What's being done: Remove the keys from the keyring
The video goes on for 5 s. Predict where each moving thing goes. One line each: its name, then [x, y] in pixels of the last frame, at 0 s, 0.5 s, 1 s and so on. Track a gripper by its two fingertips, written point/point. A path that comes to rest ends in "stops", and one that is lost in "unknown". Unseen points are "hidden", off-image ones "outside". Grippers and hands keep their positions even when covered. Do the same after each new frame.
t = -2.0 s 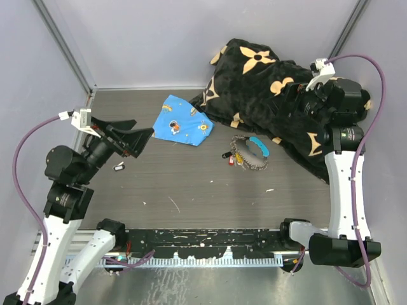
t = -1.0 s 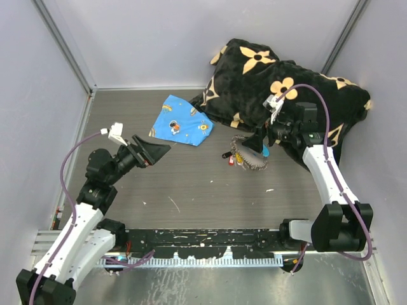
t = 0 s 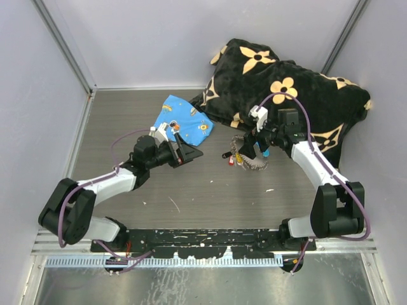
large keyring with blue handle and keys: [248, 153] [248, 153] [248, 153] [248, 153] [248, 153] [248, 153] [248, 156] [248, 160] [241, 164] stops
robot's left gripper: [192, 159]/[202, 153] [203, 166]/[213, 160] [200, 166]/[212, 161] [192, 163]/[206, 160] [183, 163]/[198, 163] [182, 164]/[197, 165] [182, 164]/[197, 165] [182, 165]/[197, 166] [176, 163]/[191, 166] [172, 167]/[188, 169] [192, 157]/[203, 157]
robot's right gripper: [240, 151]/[251, 138] [235, 154]/[247, 141] [238, 156]/[244, 152] [235, 157]/[236, 153] [237, 154]/[237, 149] [238, 156]/[238, 151] [237, 154]/[237, 151] [236, 153]/[236, 153] [211, 172]/[211, 172] [224, 161]/[225, 150] [245, 159]/[250, 154]

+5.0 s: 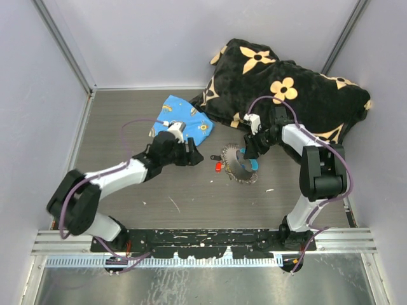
large keyring with blue handle and keys: [239, 165] [239, 165] [239, 165] [239, 165] [236, 165] [231, 166] [222, 154] [219, 150] stops
robot's left gripper: [190, 158]/[202, 158] [209, 152]/[218, 151] [216, 151]/[225, 148] [219, 152]/[224, 149] [224, 150]/[225, 149] [220, 147]/[221, 147] [215, 136]/[216, 136] [212, 134]/[213, 134] stops
robot's right gripper: [245, 158]/[250, 153] [247, 161]/[252, 157] [247, 162]/[252, 158] [247, 162]/[252, 158] [247, 161]/[252, 158] [246, 154]/[251, 150] [237, 152]/[241, 146] [234, 152]/[238, 145] [230, 157]/[234, 142] [226, 160]/[228, 146] [226, 156]/[227, 148]

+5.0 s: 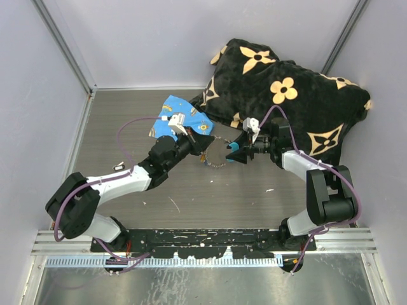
large keyring with blue handle and keys: [219, 151] [225, 155] [230, 157] [235, 145] [240, 133] [238, 142] [228, 159] [224, 162] [221, 162] [221, 160] [221, 157]
robot's left gripper: [212, 137]/[213, 137] [211, 139]/[212, 139] [186, 145]/[198, 151] [184, 160]/[195, 176] [191, 161]/[200, 175] [185, 164]/[195, 178] [184, 156]/[194, 161] [207, 146]/[207, 140] [221, 155]/[219, 151] [220, 154]/[220, 153] [218, 149]/[218, 148]
robot's right gripper: [226, 156]/[227, 147] [227, 154]/[227, 154] [237, 157]/[237, 156] [246, 140]/[245, 140] [247, 129]/[246, 128] [238, 149]/[238, 149] [233, 161]/[232, 161] [228, 165]/[228, 164] [227, 163]/[227, 163] [229, 163]/[228, 163] [234, 162]/[227, 157]

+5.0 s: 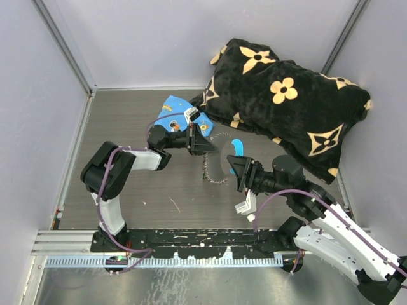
large keyring with blue handle and keys: [221, 158] [217, 149] [212, 142] [209, 139] [210, 141] [212, 144] [212, 145] [212, 145] [212, 146] [215, 145] [221, 140]
robot's left gripper: [218, 150]/[218, 149] [212, 139]/[212, 138] [205, 133]/[205, 133] [200, 134]/[200, 134] [201, 138]/[201, 139] [203, 138]/[204, 139] stops
robot's right gripper: [233, 162]/[227, 158] [242, 167]/[233, 161] [238, 167]/[237, 141] [234, 151]/[239, 135] [225, 146]/[229, 134] [217, 152]/[217, 145] [216, 151]/[216, 146] [216, 151]/[216, 147] [216, 150]/[215, 148] [216, 149]/[216, 146] [219, 146]/[219, 145]

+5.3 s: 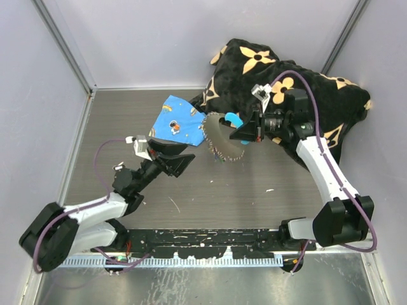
robot's left gripper: [186, 144]/[193, 153] [170, 147]/[185, 163] [188, 152]/[200, 169] [204, 148]/[214, 165] [210, 149]/[219, 164] [209, 148]/[218, 159] [211, 148]/[220, 159] [213, 146]/[222, 155] [213, 145]/[220, 152] [213, 144]/[220, 150] [213, 140]/[220, 147]

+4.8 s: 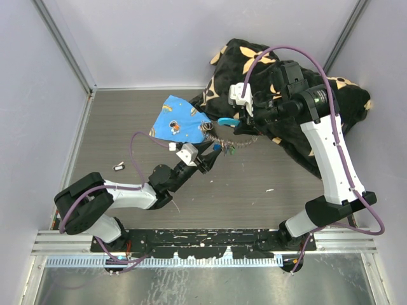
robot's left gripper: [213, 141]/[221, 148] [213, 139]/[218, 143] [212, 138]/[220, 144] [215, 140]/[223, 147] [216, 140]/[224, 146] [212, 147]/[220, 154] [205, 144]/[215, 154] [209, 141]/[220, 151] [211, 141]/[221, 149] [213, 140]/[222, 147] [214, 138]/[223, 145]

